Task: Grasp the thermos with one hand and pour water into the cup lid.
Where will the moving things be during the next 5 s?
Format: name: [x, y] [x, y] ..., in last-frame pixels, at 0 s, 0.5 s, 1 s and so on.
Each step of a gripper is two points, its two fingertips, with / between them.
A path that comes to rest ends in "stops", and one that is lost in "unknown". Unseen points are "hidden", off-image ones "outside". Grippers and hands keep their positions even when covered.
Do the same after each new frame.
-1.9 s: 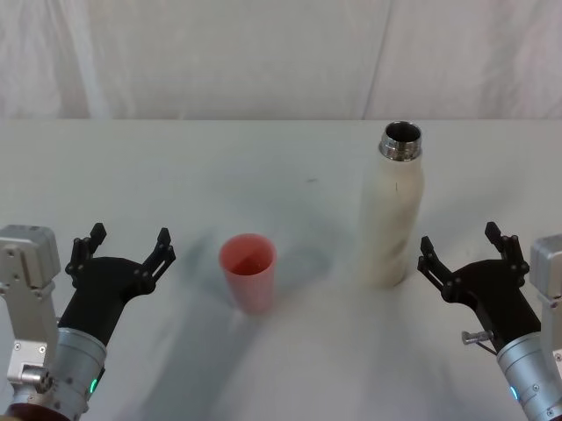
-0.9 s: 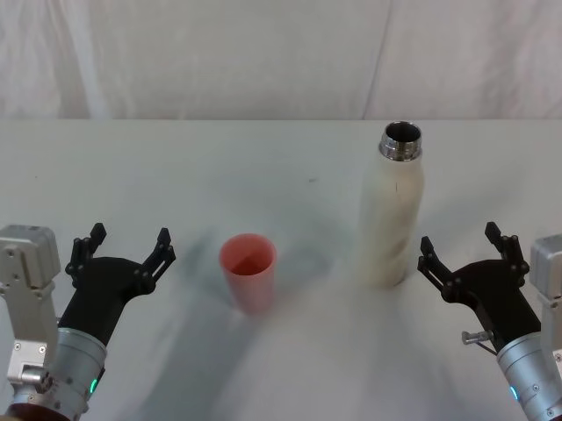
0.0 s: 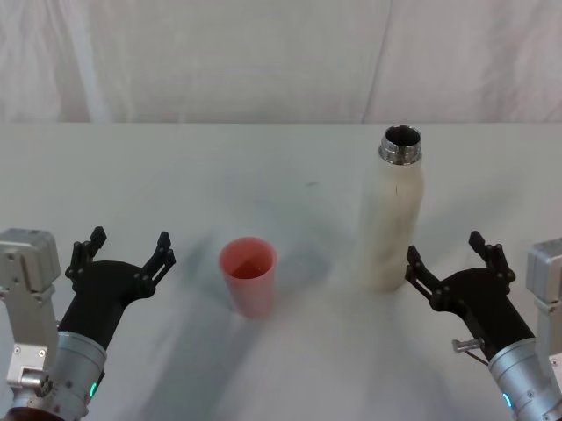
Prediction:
cream thermos bottle: [390, 210] [390, 210] [390, 210] [390, 210] [388, 207] [387, 206] [386, 208] [385, 192] [383, 173] [381, 162] [370, 159]
robot's right gripper: [412, 241]/[471, 229] [383, 239]/[441, 223] [367, 228]/[424, 211] [361, 217]/[417, 200] [356, 209]/[411, 193] [354, 208]/[409, 192] [356, 207]/[408, 192] [356, 192]/[410, 174] [351, 181]/[405, 159] [350, 168]/[404, 136] [336, 180]/[385, 136]

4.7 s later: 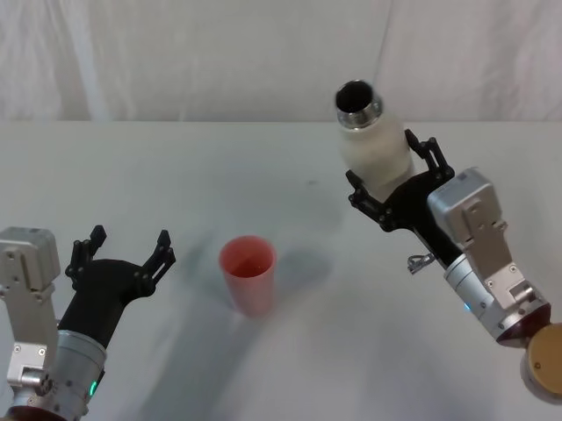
cream thermos bottle: [380, 158] [364, 160] [358, 170] [354, 184] [350, 194] [350, 199] [350, 199] [342, 196] [340, 194] [340, 192] [344, 186]
robot's right gripper: [346, 169]/[399, 132] [333, 184]/[380, 139] [330, 195]/[370, 148] [324, 213]/[356, 165] [321, 222]/[345, 174] [321, 226]/[341, 179] [321, 226]/[338, 181] [315, 223]/[330, 179] [311, 224]/[323, 180] [314, 224]/[324, 181] [319, 218]/[328, 175]

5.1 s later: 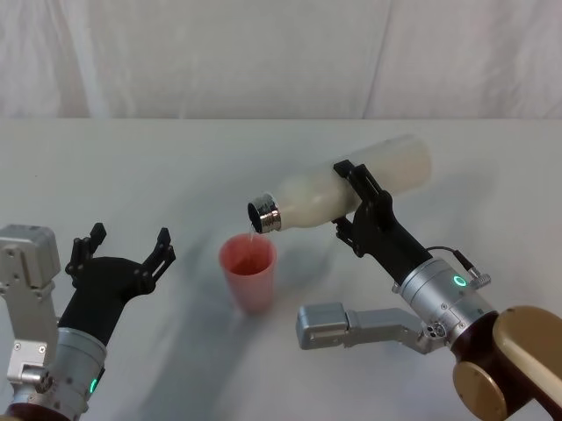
cream thermos bottle: [344, 185] [346, 181] [346, 181] [346, 180] [346, 179] [347, 176] [345, 178] [339, 179] [338, 176] [341, 175] [352, 168]
robot's right gripper: [319, 217]/[328, 174] [320, 212]/[330, 169] [321, 210]/[331, 167] [320, 209]/[330, 166] [321, 208]/[330, 165] [321, 208]/[331, 165] [319, 210]/[331, 166] [311, 213]/[326, 167] [309, 206]/[331, 158] [311, 199]/[343, 150] [320, 193]/[360, 145]

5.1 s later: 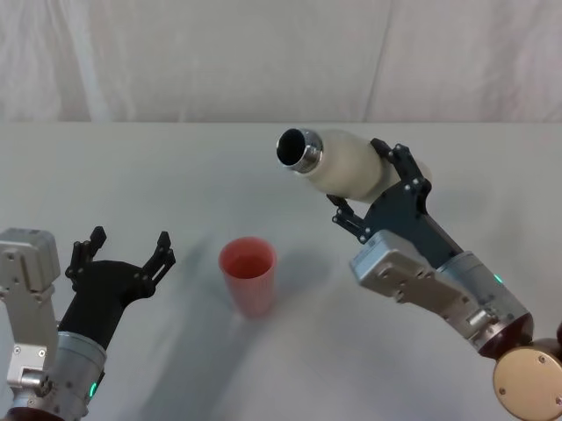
cream thermos bottle: [355, 167] [379, 162] [400, 163] [419, 167] [408, 179] [390, 203] [372, 208] [361, 208] stops
robot's right gripper: [323, 191]/[365, 143] [343, 179]/[394, 136] [366, 176]/[422, 138] [384, 180]/[441, 149] [378, 190]/[434, 164] [360, 206]/[413, 184] [342, 212]/[393, 190] [330, 213]/[380, 190] [328, 212]/[378, 189] [332, 209]/[381, 187] [331, 210]/[383, 187]

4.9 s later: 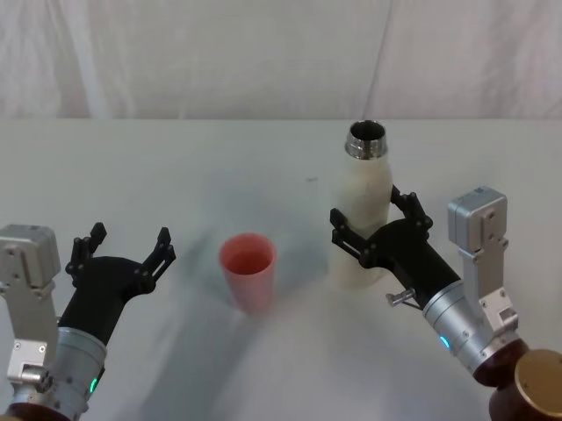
robot's right gripper: [331, 210]/[383, 187] [331, 210]/[383, 187] [337, 214]/[390, 192] [340, 220]/[393, 198] [347, 230]/[399, 208] [352, 239]/[405, 216] [359, 248]/[412, 224] [367, 255]/[421, 232] stops

